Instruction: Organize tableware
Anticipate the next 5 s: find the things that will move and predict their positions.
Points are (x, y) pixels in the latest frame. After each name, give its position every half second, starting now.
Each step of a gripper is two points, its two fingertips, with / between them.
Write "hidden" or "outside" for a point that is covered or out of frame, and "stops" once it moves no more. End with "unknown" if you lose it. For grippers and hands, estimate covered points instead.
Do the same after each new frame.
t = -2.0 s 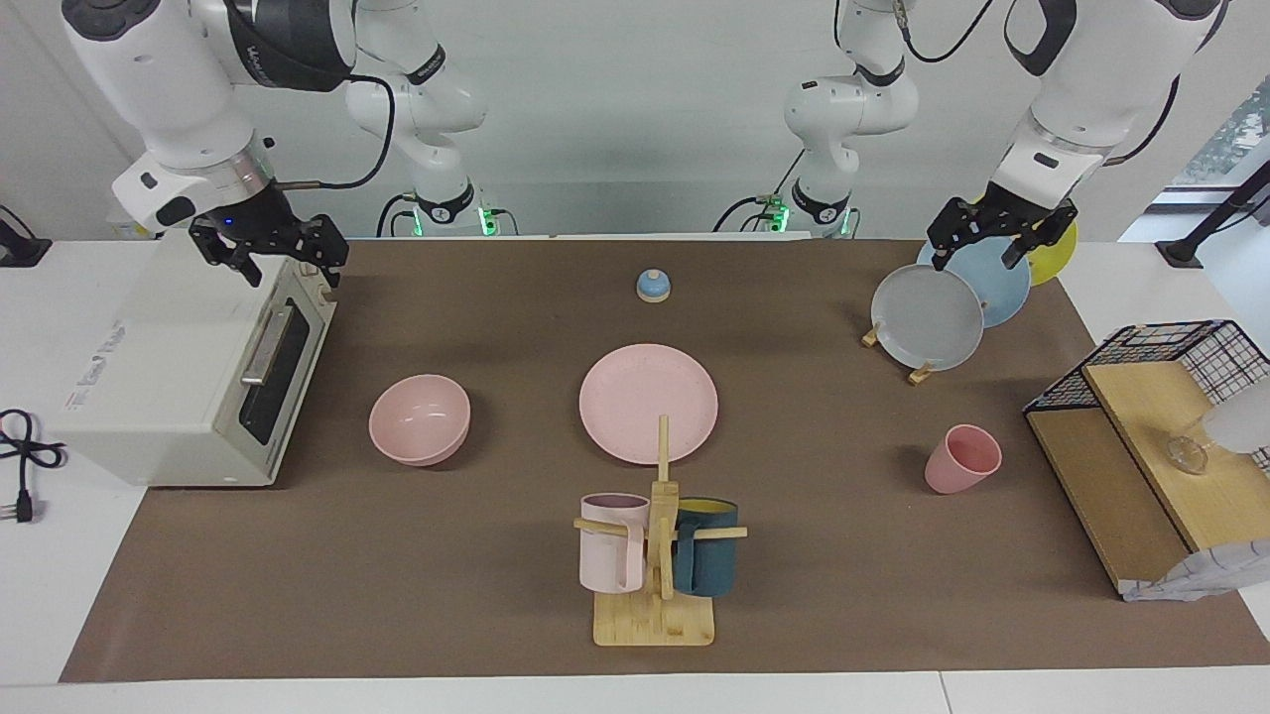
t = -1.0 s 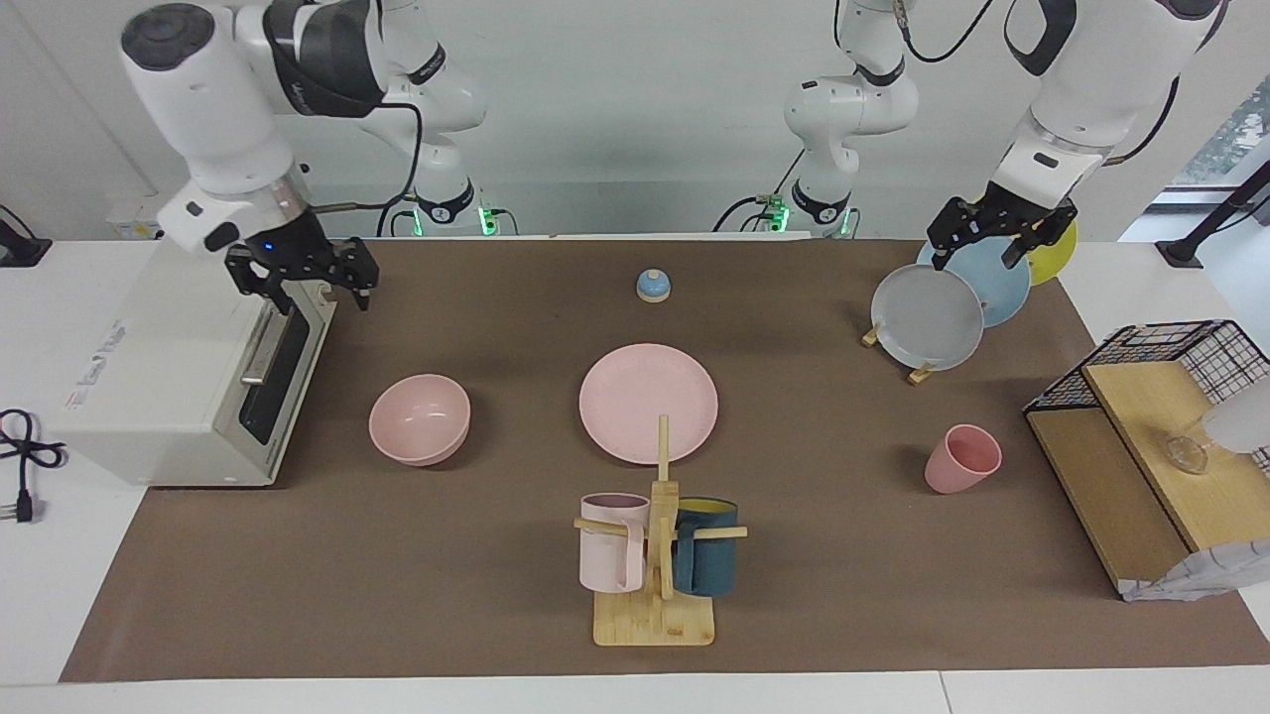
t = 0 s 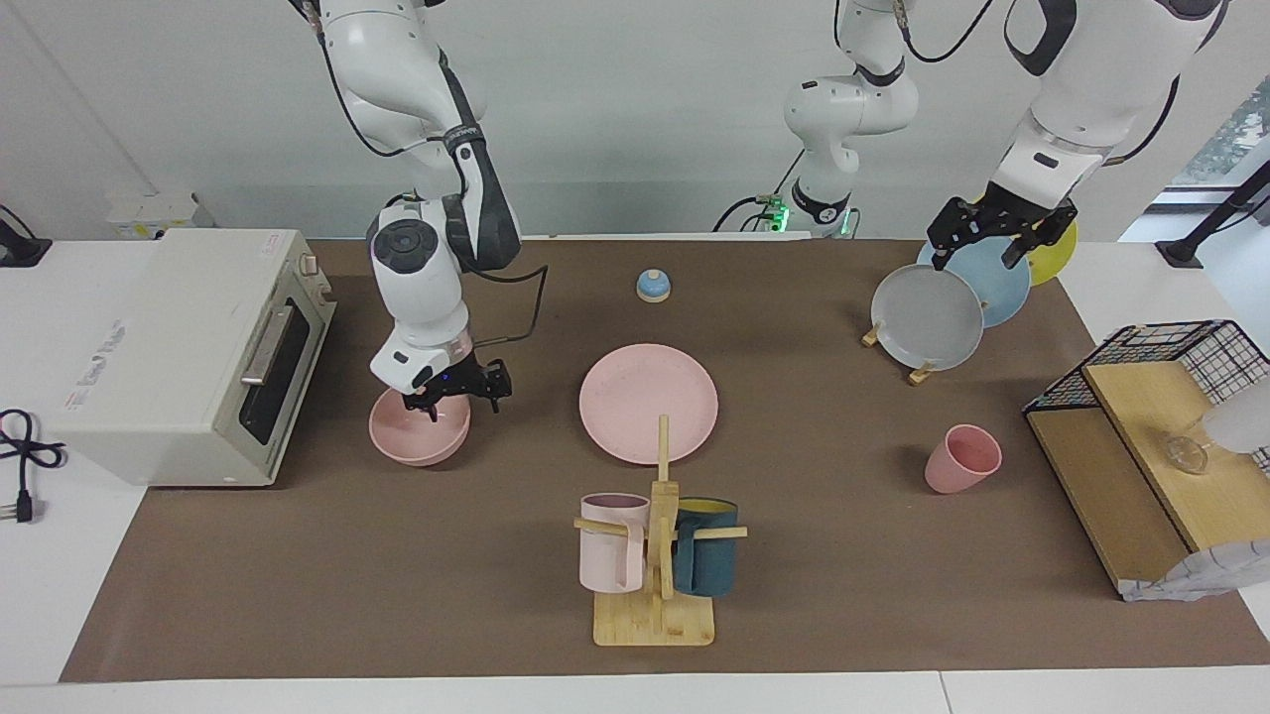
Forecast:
pink bowl: (419, 418) (419, 418) (425, 416) (490, 393) (653, 373) (649, 375) stops
pink handleless cup: (962, 458) (962, 458) (962, 458) (962, 458) (962, 458) (962, 458) (962, 458) (963, 458) (968, 454) (939, 403) (796, 369)
robot's left gripper: (942, 266)/(1007, 263) (942, 266)/(1007, 263) (942, 266)/(1007, 263) (946, 271)/(1011, 269) (920, 366)/(981, 363) (909, 435)/(964, 432) (912, 448)/(966, 444) (928, 457)/(950, 455) (949, 456)/(952, 456) (911, 400)/(914, 400) (730, 358)/(733, 357)
robot's right gripper: (436, 418)/(492, 410) (453, 419)/(480, 415) (472, 415)/(475, 415) (584, 369)/(588, 369) (696, 380)/(699, 380) (686, 389)/(689, 389) (680, 383)/(683, 383) (673, 382)/(700, 382) (577, 369)/(632, 369) (393, 317)/(466, 315) (311, 298)/(386, 297)

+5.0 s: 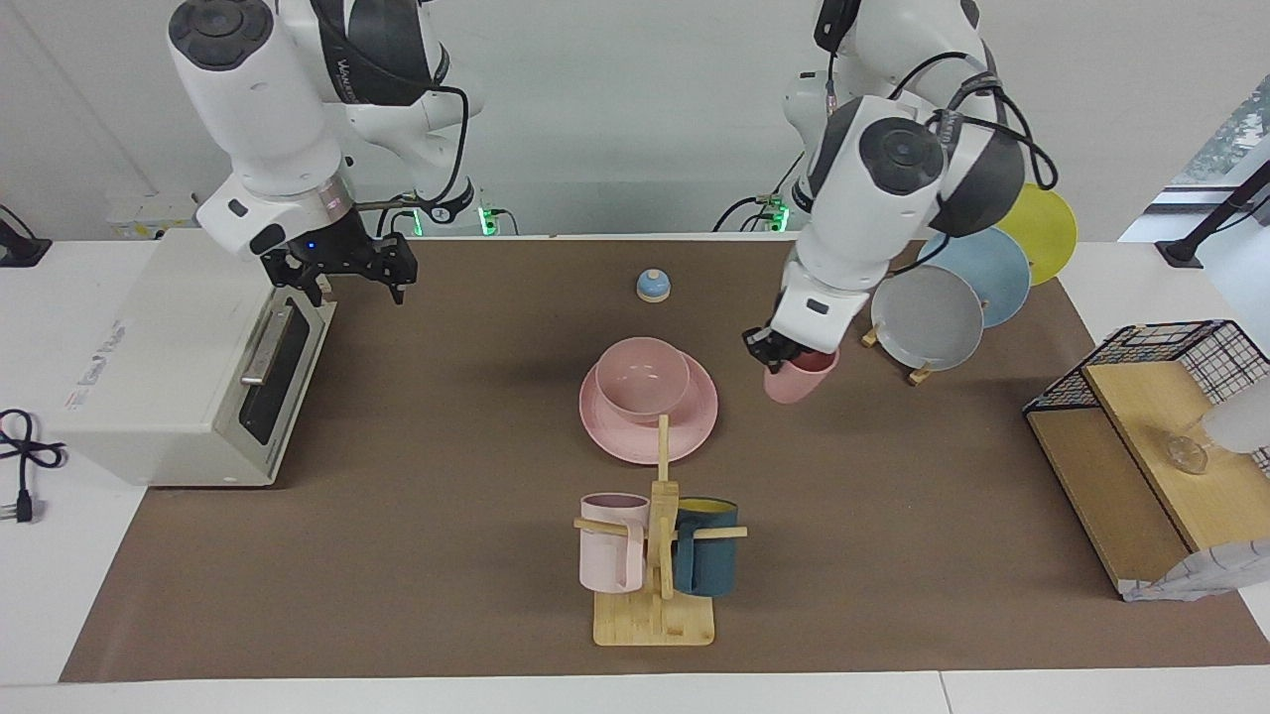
pink handleless cup: (800, 369) (717, 363) (652, 361) (649, 367) stops
robot's left gripper: (737, 360)/(740, 360) (630, 343)/(632, 342) (626, 369)/(629, 368) (626, 379)/(629, 379) (624, 383)/(626, 382) (614, 390)/(644, 378) (693, 350)/(747, 328) (881, 278)/(943, 264) (943, 280)/(1006, 274) (939, 274)/(1001, 268) (929, 271)/(993, 268)
robot's right gripper: (312, 298)/(387, 297) (295, 290)/(368, 290) (279, 287)/(354, 282) (284, 290)/(359, 284) (275, 287)/(348, 283) (271, 280)/(344, 276) (262, 280)/(335, 278) (246, 279)/(318, 279) (258, 279)/(331, 277) stops

